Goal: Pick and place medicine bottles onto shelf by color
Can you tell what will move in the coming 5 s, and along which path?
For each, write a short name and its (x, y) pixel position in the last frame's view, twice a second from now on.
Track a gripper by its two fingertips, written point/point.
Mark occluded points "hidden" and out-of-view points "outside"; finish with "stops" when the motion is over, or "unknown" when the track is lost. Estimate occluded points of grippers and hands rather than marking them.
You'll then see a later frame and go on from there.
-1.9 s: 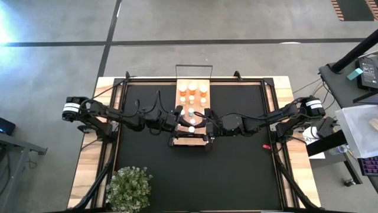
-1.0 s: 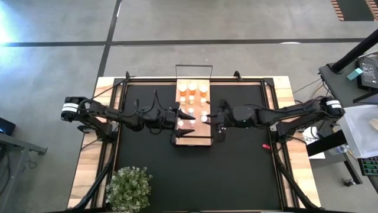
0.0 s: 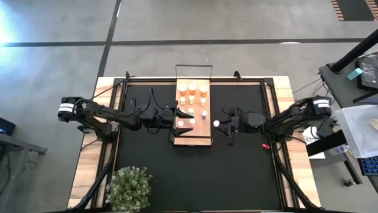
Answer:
pink medicine bottle with white cap: (216, 124) (210, 126) (206, 126) stops
left gripper: (194, 129)/(194, 117) (193, 129)/(194, 118) (193, 130)/(194, 118) (193, 130)/(193, 118) (193, 130)/(193, 118) (191, 130)/(192, 119) (186, 129)/(187, 118) (171, 129)/(172, 118) (162, 130)/(163, 119) (160, 131)/(160, 121) (158, 133)/(158, 123)
right gripper: (215, 123)/(213, 128) (209, 124)/(207, 129) (204, 124)/(203, 129) (202, 123)/(201, 129) (202, 122)/(200, 129) (203, 121)/(201, 128) (205, 121)/(204, 128) (213, 120)/(213, 127) (219, 120)/(219, 128) (222, 122)/(222, 130) (224, 124)/(224, 132)

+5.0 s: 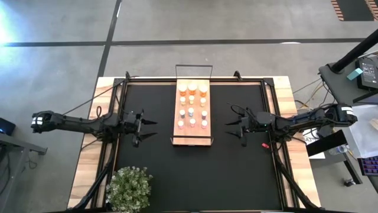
left gripper: (158, 133)/(158, 123) (159, 135)/(159, 124) (158, 134)/(158, 124) (150, 130)/(151, 120) (140, 125)/(142, 115) (134, 121)/(136, 110) (134, 117)/(136, 106) (133, 108)/(133, 98) (133, 100)/(131, 91) stops
right gripper: (224, 124)/(224, 132) (224, 125)/(224, 132) (226, 123)/(226, 130) (235, 118)/(236, 125) (249, 111)/(250, 119) (259, 104)/(261, 113) (263, 98)/(264, 106) (269, 89)/(267, 95) (273, 81)/(268, 86) (270, 80)/(265, 86) (269, 80)/(265, 87)

